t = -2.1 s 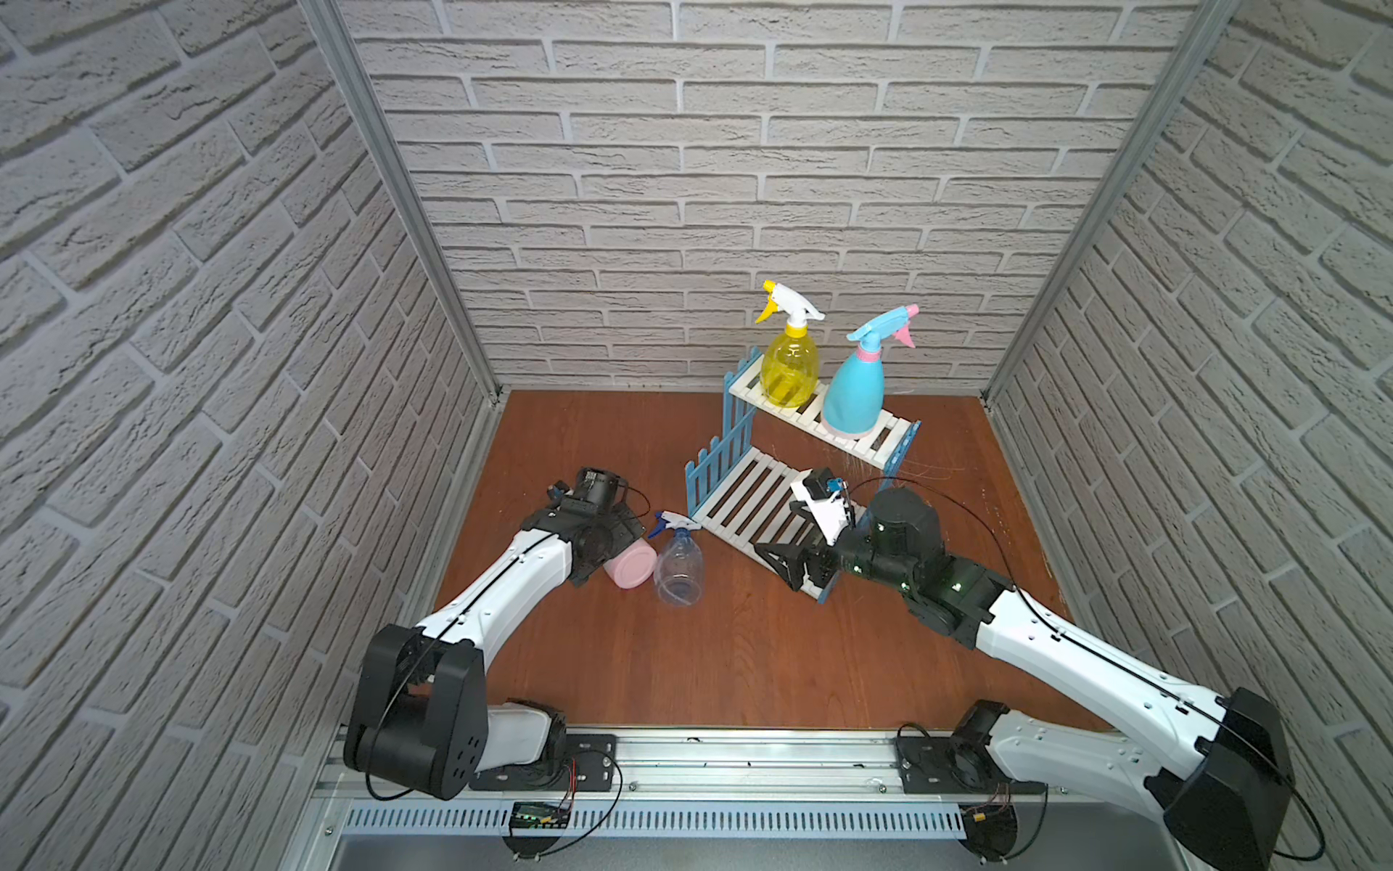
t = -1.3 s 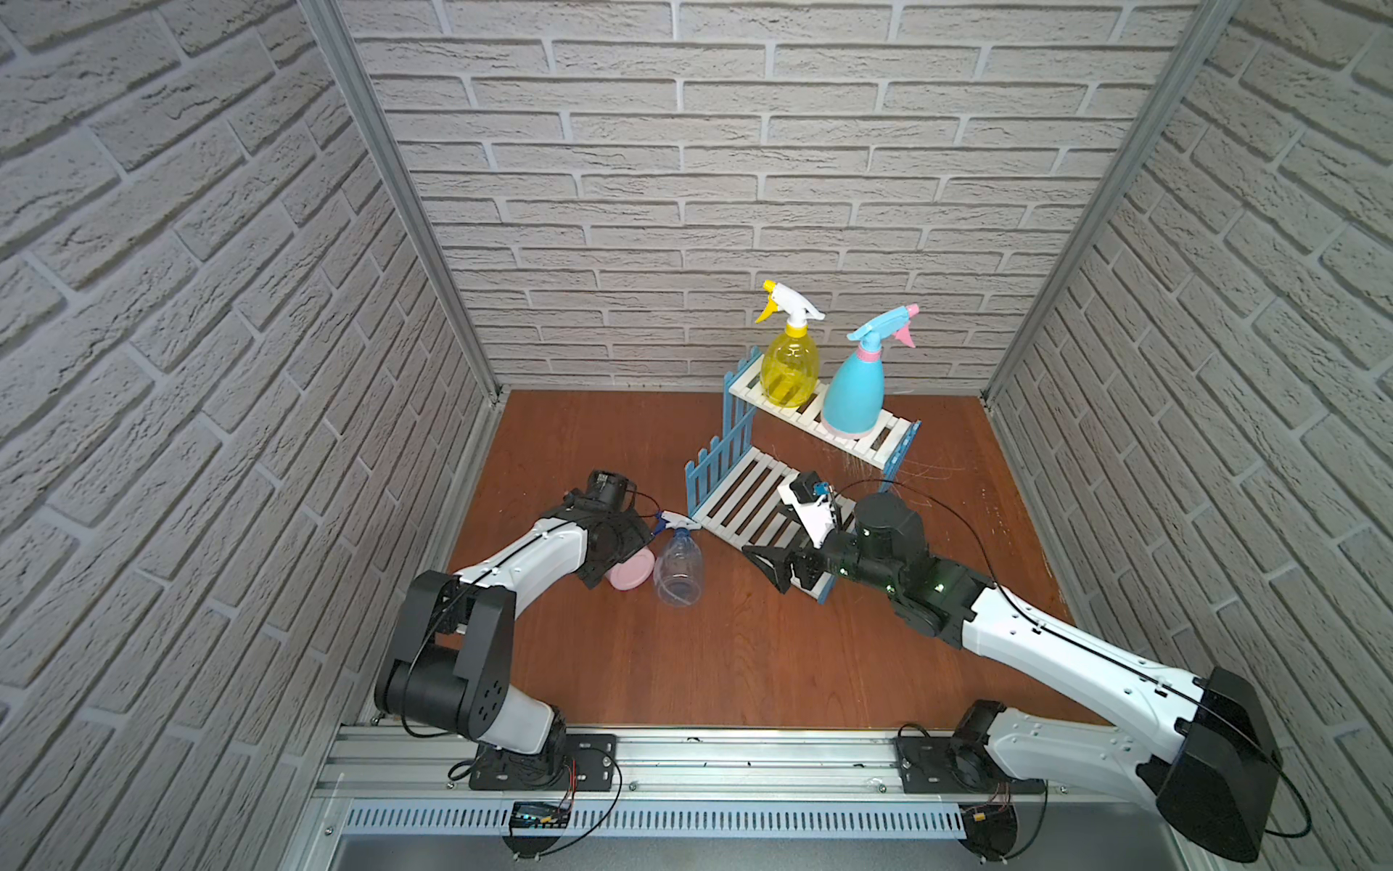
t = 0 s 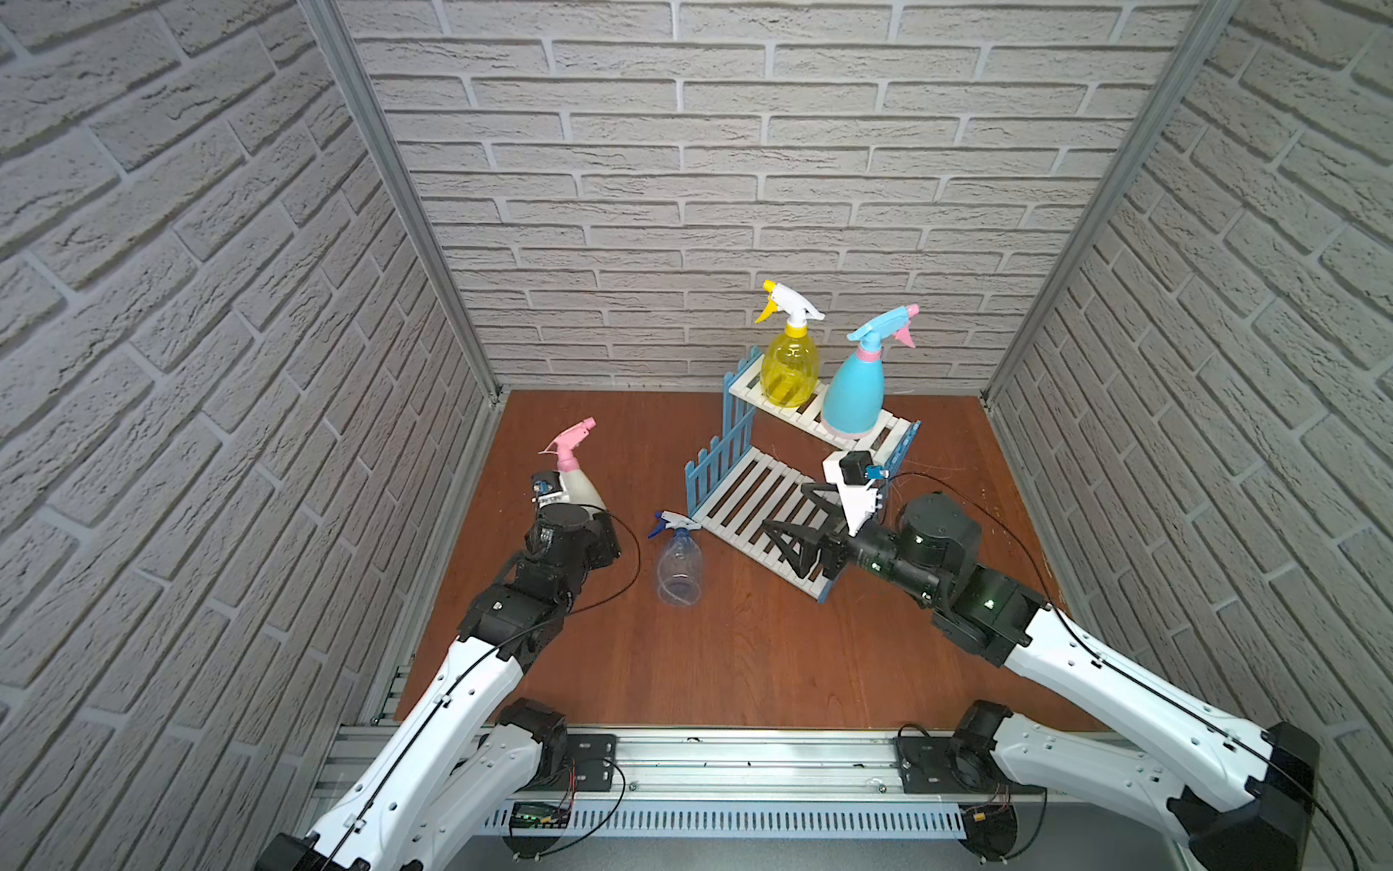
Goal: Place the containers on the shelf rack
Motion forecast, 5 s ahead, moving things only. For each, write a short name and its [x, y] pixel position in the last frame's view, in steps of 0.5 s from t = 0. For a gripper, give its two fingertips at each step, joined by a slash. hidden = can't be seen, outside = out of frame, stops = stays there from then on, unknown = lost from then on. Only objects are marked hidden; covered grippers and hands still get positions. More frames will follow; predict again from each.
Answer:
white spray bottle with pink nozzle: [581, 488] [668, 501] [695, 510] [705, 515] [705, 516] [711, 514] [726, 510] [731, 496] stops
robot's left gripper: [565, 529]/[607, 518] [640, 521]/[680, 537] [675, 523]/[712, 547] [681, 523]/[718, 550] [682, 524]/[718, 551] [678, 521]/[722, 554] [643, 512]/[696, 539] [574, 500]/[631, 500] [574, 511]/[630, 510] stops
robot's right gripper: [763, 524]/[801, 489] [773, 490]/[805, 461] [735, 488]/[767, 474] [737, 467]/[754, 460] [734, 466]/[746, 462] [738, 465]/[742, 464] [761, 466]/[767, 461] [746, 460]/[754, 453] [730, 459]/[738, 454] stops

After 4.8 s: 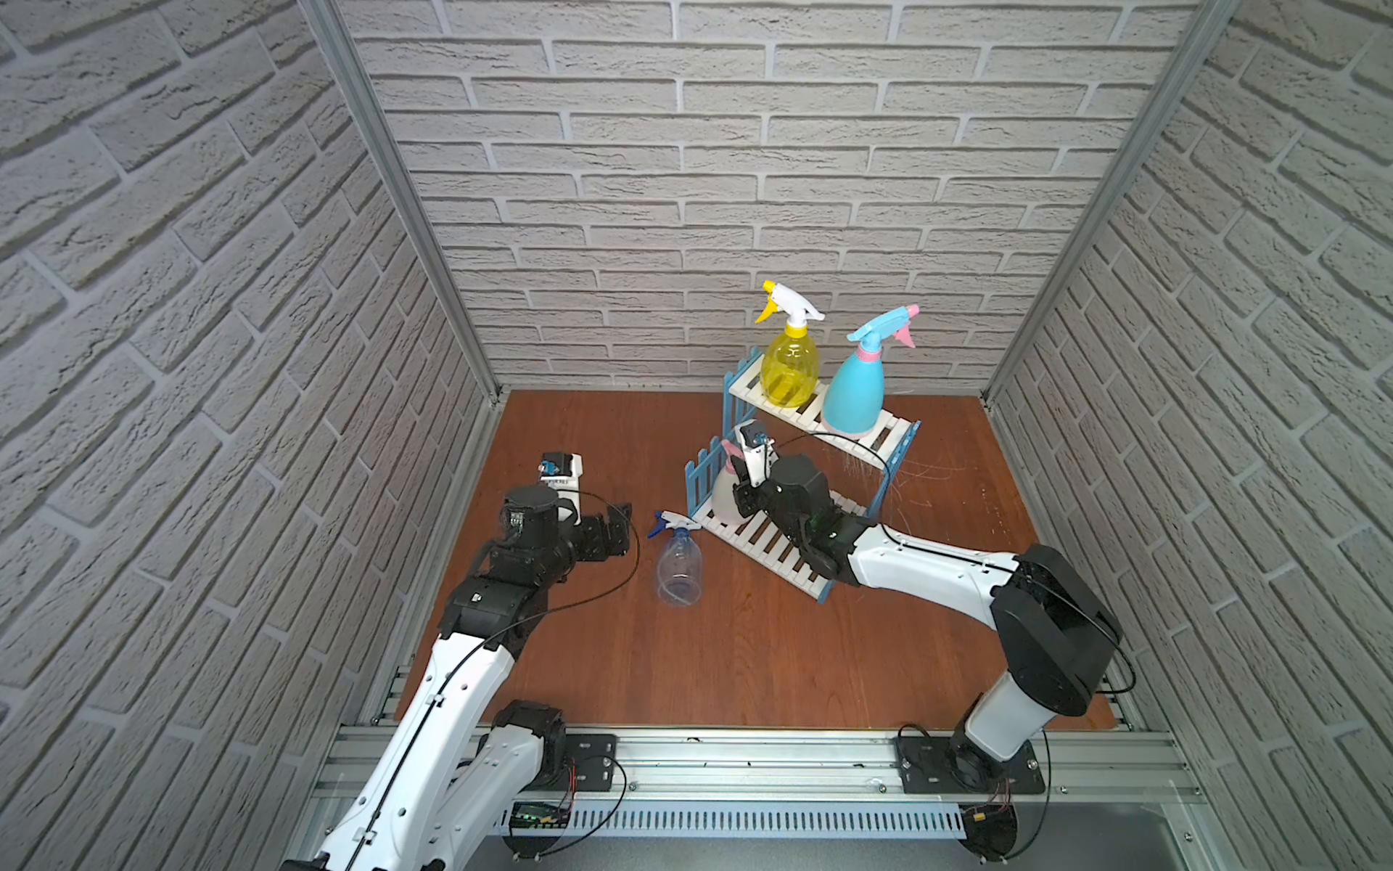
clear spray bottle with blue-white nozzle: [679, 562] [679, 562] [679, 562] [679, 562] [679, 562] [679, 562] [682, 565] [674, 566] [646, 548] [647, 519] [665, 505]
robot's left gripper: [575, 512]/[630, 510] [575, 512]/[630, 511] [576, 514]/[631, 513] [604, 523]/[658, 525] [644, 533]/[695, 528] [652, 554]/[701, 544] [661, 579]/[710, 569] [660, 586]/[702, 578] [633, 579]/[677, 573] [623, 541]/[670, 553] [654, 518]/[698, 539]
robot's right gripper: [733, 458]/[741, 454] [727, 458]/[749, 448] [716, 469]/[765, 445] [752, 492]/[801, 461] [793, 521]/[843, 494] [809, 526]/[860, 503] [809, 519]/[859, 500] [812, 516]/[861, 501] [798, 500]/[843, 486] [763, 450]/[795, 436] [698, 471]/[727, 456]

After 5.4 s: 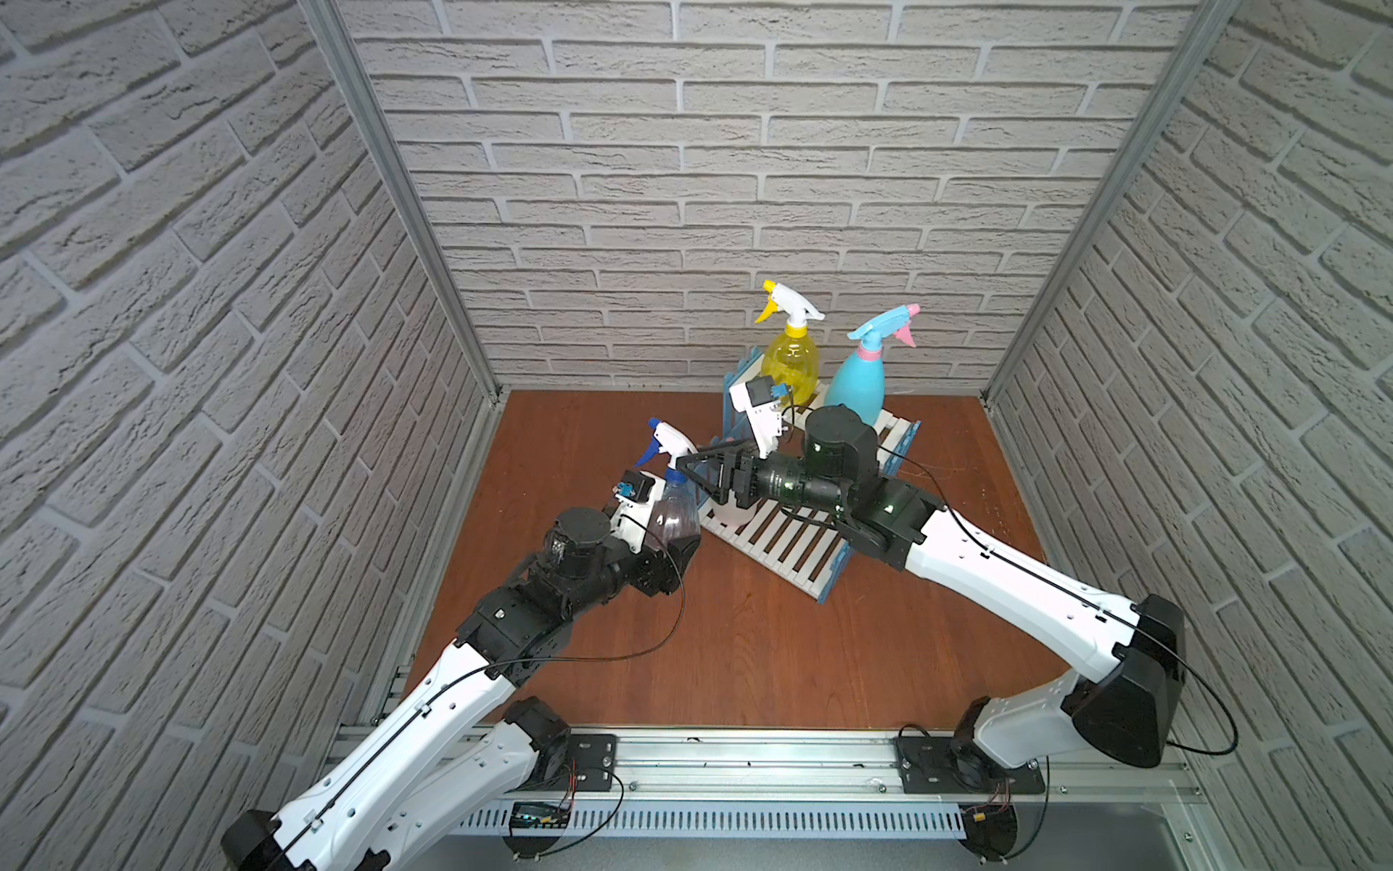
clear spray bottle with blue-white nozzle: [675, 501] [676, 503] [683, 507] [715, 513] [740, 510] [766, 507] [785, 511] [792, 521] stops
robot's left gripper: [658, 517]/[701, 539] [657, 518]/[700, 540] [651, 515]/[702, 540] [630, 510]/[684, 528] [600, 514]/[655, 516] [599, 519]/[654, 521] stops
robot's right gripper: [678, 463]/[698, 453] [679, 455]/[687, 453] [696, 461]/[702, 460] [737, 475]/[744, 470] [774, 492]/[783, 487] [776, 479]/[785, 476] [790, 479]/[799, 478] [788, 487]/[797, 486] [791, 489]/[804, 488] [791, 490]/[815, 487] [783, 499]/[841, 484]

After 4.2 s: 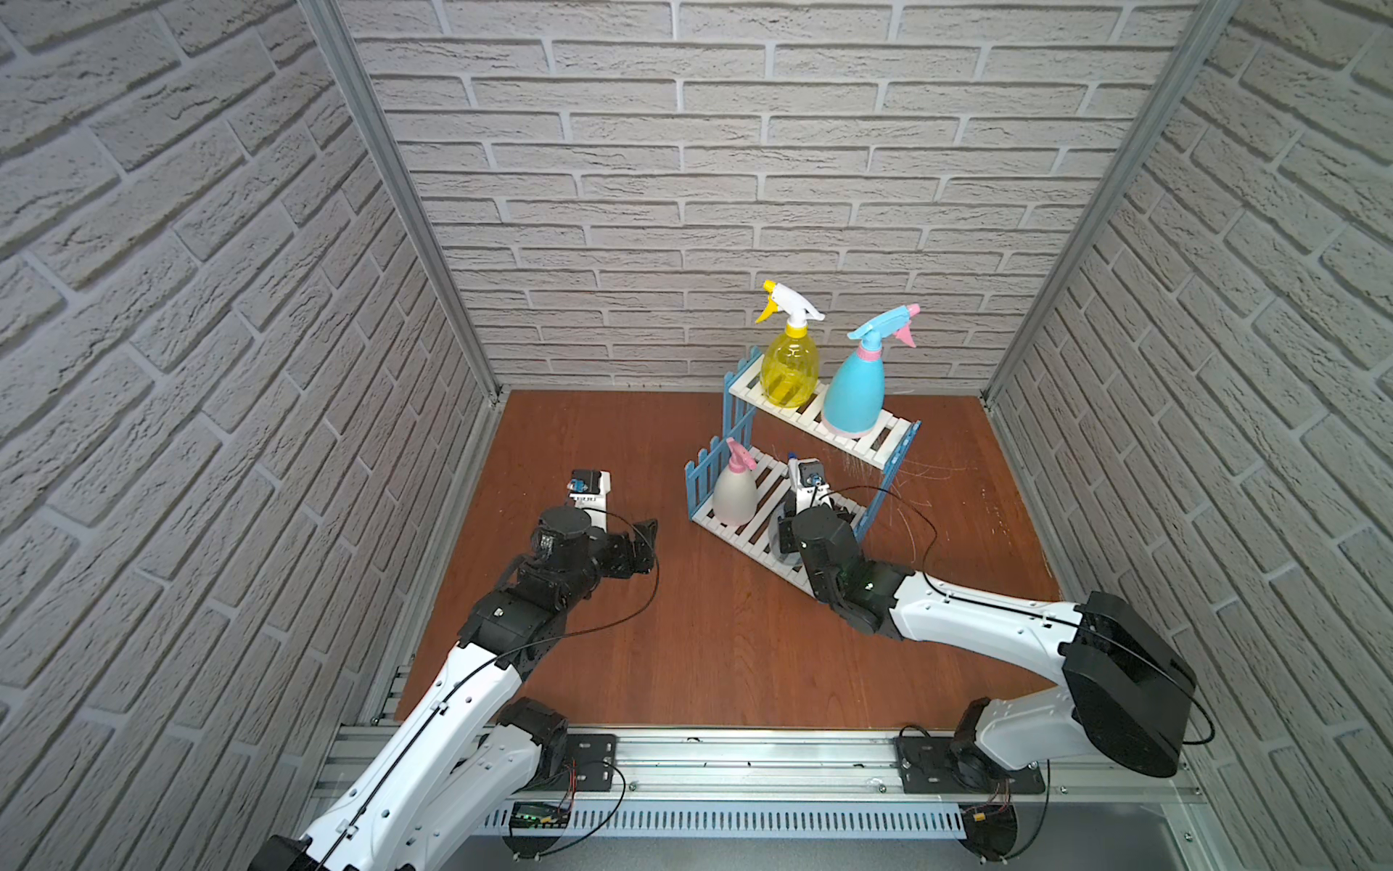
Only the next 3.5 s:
robot's left gripper: [601, 522]/[655, 524] [600, 523]/[654, 525] [582, 521]/[640, 521] [509, 514]/[567, 492] [475, 561]/[524, 528] [533, 526]/[583, 517] stops
robot's right gripper: [791, 493]/[808, 490] [788, 492]/[822, 487] [794, 505]/[852, 484] [870, 485]/[934, 476] [933, 507]/[988, 527] [909, 508]/[961, 520] [891, 513]/[941, 517] [890, 509]/[940, 512]

